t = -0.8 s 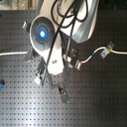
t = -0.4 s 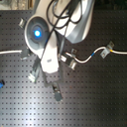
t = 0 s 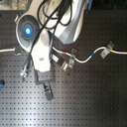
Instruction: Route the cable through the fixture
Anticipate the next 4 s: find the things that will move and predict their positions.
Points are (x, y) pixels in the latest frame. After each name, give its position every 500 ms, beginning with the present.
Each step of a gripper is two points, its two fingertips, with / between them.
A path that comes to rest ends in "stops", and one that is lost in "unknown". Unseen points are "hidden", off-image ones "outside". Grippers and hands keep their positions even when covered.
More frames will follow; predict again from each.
robot's right gripper: (46, 48)/(46, 46) (44, 52)/(44, 51) (40, 50)/(40, 49) (37, 50)/(37, 48) (37, 49)/(37, 47) (35, 50)/(35, 48) (34, 48)/(34, 47) (34, 47)/(34, 46) (35, 47)/(36, 46)

